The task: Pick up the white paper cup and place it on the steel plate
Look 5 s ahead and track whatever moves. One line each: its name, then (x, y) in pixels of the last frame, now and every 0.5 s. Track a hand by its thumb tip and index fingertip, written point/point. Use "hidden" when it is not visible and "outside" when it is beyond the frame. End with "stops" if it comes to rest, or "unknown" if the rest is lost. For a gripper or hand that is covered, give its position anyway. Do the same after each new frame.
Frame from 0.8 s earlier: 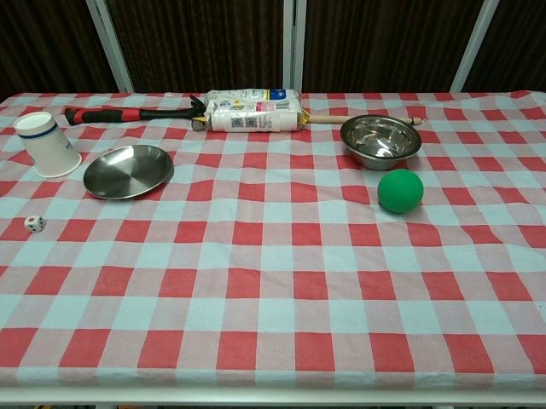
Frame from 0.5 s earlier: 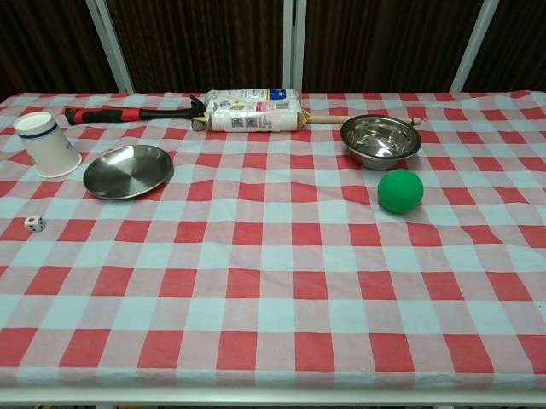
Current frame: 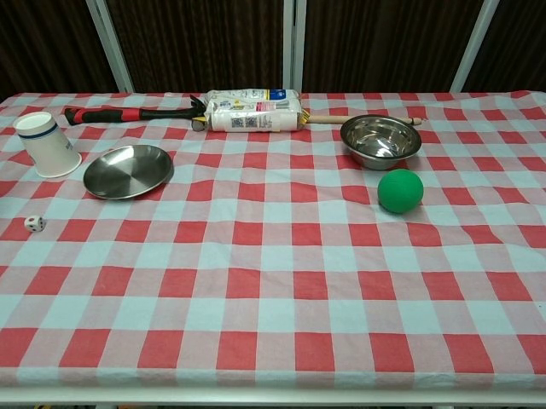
small white die: (34, 223) (34, 223) (34, 223) (37, 221) (74, 183) (106, 168) (115, 177) (108, 175) stops
white paper cup: (48, 145) (48, 145) (48, 145) (48, 145) (48, 145) (48, 145) (48, 145) (48, 145) (48, 146) (59, 139) (94, 127)
black five-fingered robot hand: outside (4, 209)/(17, 170) (26, 225)/(38, 203) (32, 228)/(39, 211) (70, 191)/(76, 175) (101, 172)/(108, 155) (79, 162)/(83, 137) (26, 140)/(20, 108) (34, 146)/(23, 117) (58, 144)/(47, 111) (92, 132)/(84, 98)

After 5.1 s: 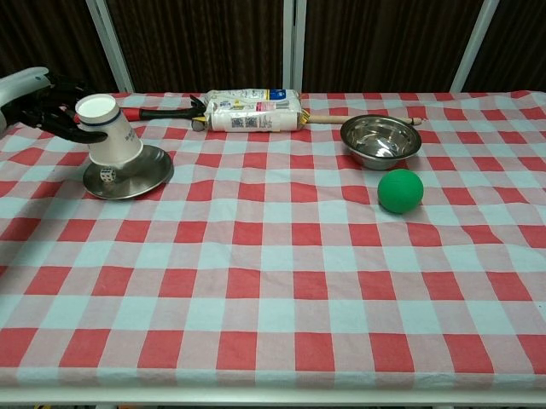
white paper cup: (108, 131) (113, 155) (124, 153) (122, 150) (115, 148) (120, 152) (117, 151) (118, 151) (126, 155) (132, 161) (132, 156)
black five-fingered robot hand: (106, 136)/(99, 101) (111, 160)/(111, 122) (121, 158)/(119, 119) (120, 154)/(119, 116) (113, 153)/(111, 117) (119, 156)/(116, 119) (115, 154)/(111, 119) (116, 154)/(112, 120) (124, 158)/(120, 122) (130, 164)/(124, 126) (130, 160)/(122, 120)

